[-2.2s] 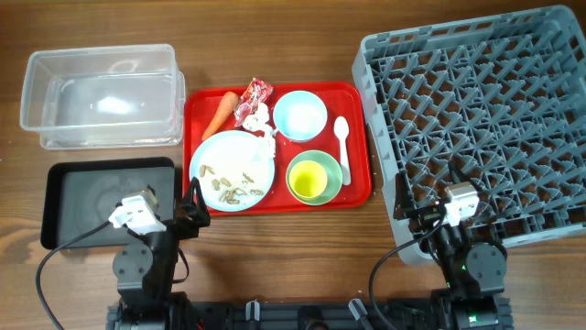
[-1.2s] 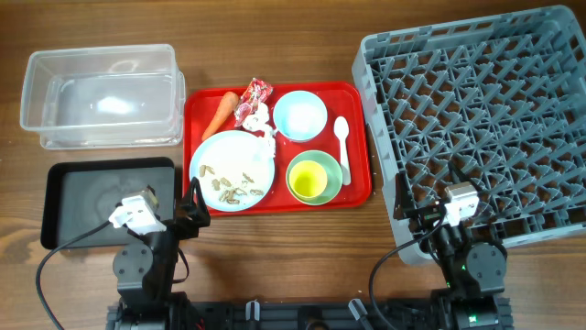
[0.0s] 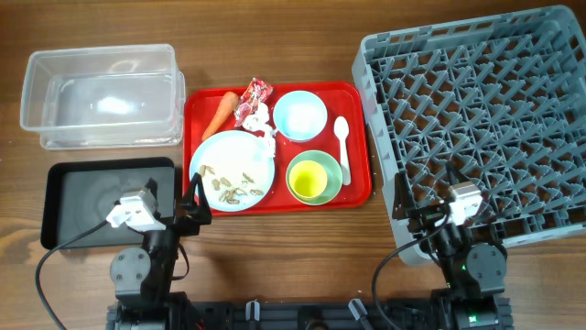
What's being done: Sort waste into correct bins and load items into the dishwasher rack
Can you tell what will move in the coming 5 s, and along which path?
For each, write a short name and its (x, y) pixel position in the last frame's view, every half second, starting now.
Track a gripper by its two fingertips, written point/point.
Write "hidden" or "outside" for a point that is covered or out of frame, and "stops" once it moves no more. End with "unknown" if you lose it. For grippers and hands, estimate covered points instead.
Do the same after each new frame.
yellow cup: (308, 180) (308, 180) (308, 180) (308, 180) (308, 174) (308, 146) (311, 126) (313, 133) (359, 129) (407, 144) (432, 171)
robot's left gripper: (155, 180)/(197, 174) (161, 162)/(199, 158) (189, 135)/(224, 116) (268, 150)/(297, 143) (288, 167)/(304, 169) (291, 158)/(291, 158) (300, 130)/(300, 130) (305, 137)/(305, 137) (295, 131)/(309, 125) (279, 135)/(305, 126) (273, 137)/(302, 127)
robot's right gripper: (399, 170)/(446, 161) (410, 164)/(456, 155) (397, 133)/(444, 139) (390, 136)/(435, 144) (390, 142)/(435, 152) (390, 142)/(435, 152) (345, 141)/(366, 118) (319, 151)/(328, 123) (352, 139)/(368, 127) (436, 160)/(463, 173) (421, 164)/(461, 181)

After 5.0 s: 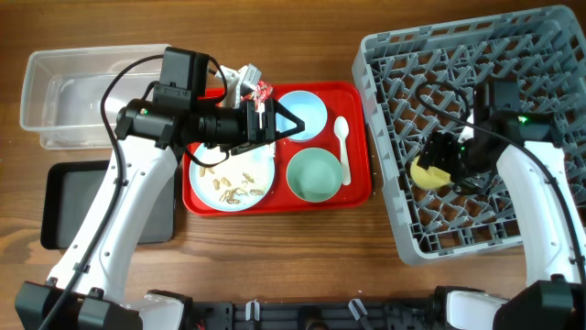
green bowl: (314, 176) (314, 176) (314, 176) (321, 162) (373, 119) (476, 54) (462, 76) (448, 98) (439, 113) stops
robot's left gripper: (273, 137)/(302, 127) (267, 136)/(297, 126) (149, 147)/(200, 126) (128, 145)/(181, 120) stops
robot's right gripper: (421, 164)/(461, 181) (363, 145)/(389, 144) (333, 165)/(356, 165) (342, 169)/(343, 169) (421, 119)/(421, 119) (505, 65)/(505, 65) (499, 66)/(499, 66) (452, 68)/(466, 61) (359, 94)/(399, 73) (312, 119)/(338, 120) (319, 125)/(323, 126)

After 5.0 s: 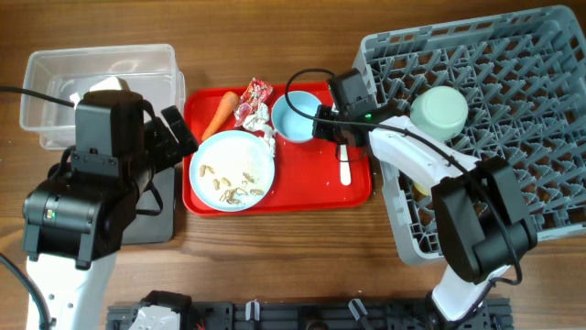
light blue bowl: (299, 116) (308, 118) (423, 92) (541, 71) (559, 83) (534, 89) (500, 99) (494, 101) stops
robot's right gripper: (320, 126)/(322, 127) (332, 128)/(333, 128) (458, 81)/(458, 81) (550, 84)/(551, 84) (569, 80)/(569, 80) (531, 80)/(533, 79) (456, 63)/(489, 53) (344, 106)/(399, 85) (377, 160)/(427, 144) (327, 111)/(372, 105) (311, 145)/(344, 143)

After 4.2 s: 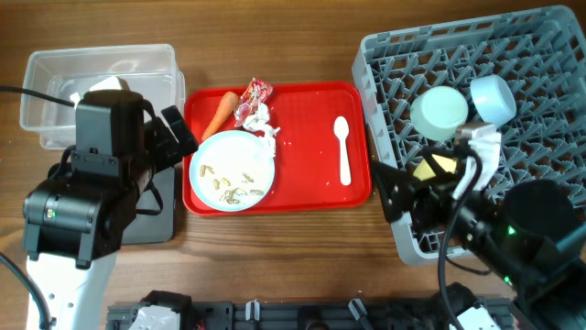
white plastic spoon: (342, 149) (340, 150) (339, 151) (337, 152) hidden (382, 106) stops
robot's right gripper: (375, 157)/(424, 144) (297, 129)/(339, 128) (323, 144)/(348, 143) (339, 153)/(341, 152) (382, 102)/(383, 102) (390, 124)/(403, 121) (364, 132)/(410, 122) (418, 146)/(478, 137) (416, 167)/(468, 165) (405, 165)/(453, 163) (405, 165)/(453, 163)

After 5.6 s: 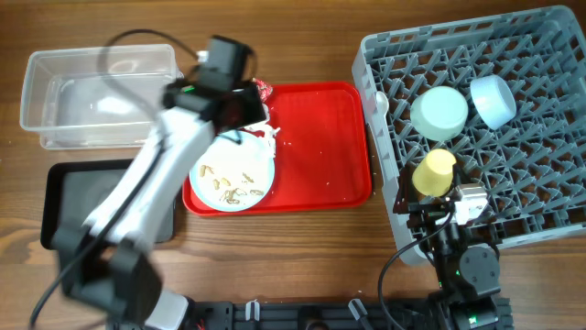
crumpled white napkin: (261, 126) (265, 126) (262, 101) (151, 99) stops
red candy wrapper: (253, 100) hidden (253, 102) (253, 102) hidden hidden hidden hidden hidden hidden (126, 89)
robot's left gripper: (240, 113)/(263, 107) (261, 122)/(266, 121) (238, 77)/(239, 77) (127, 86)/(146, 72) (222, 92)/(254, 87) (238, 102)/(267, 107) (248, 107)/(269, 113) (257, 112)/(257, 112) (147, 71)/(148, 71) (165, 93)/(196, 80) (208, 99)/(240, 100)

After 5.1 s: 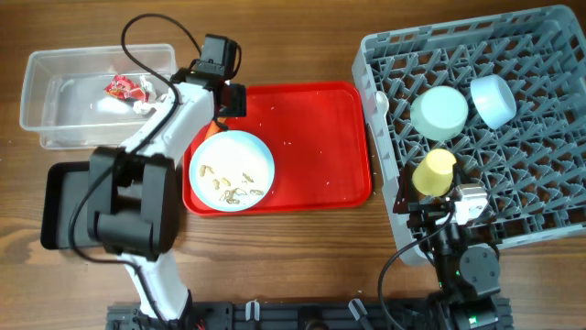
orange carrot: (221, 114) (221, 114) (217, 118) (191, 134) (152, 172) (134, 220) (118, 208) stops
light blue plate with food scraps: (232, 171) (232, 171) (234, 171) (236, 171) (236, 171) (236, 171) (236, 171) (236, 171) (239, 157) (242, 144) (232, 146)
robot's left gripper: (206, 105)/(237, 106) (220, 103)/(232, 106) (222, 105)/(232, 108) (194, 87)/(204, 89) (122, 158)/(130, 151) (114, 211)/(129, 173) (226, 161)/(251, 153) (272, 176)/(284, 178) (279, 172)/(279, 172) (281, 147)/(281, 147) (266, 158)/(266, 158)

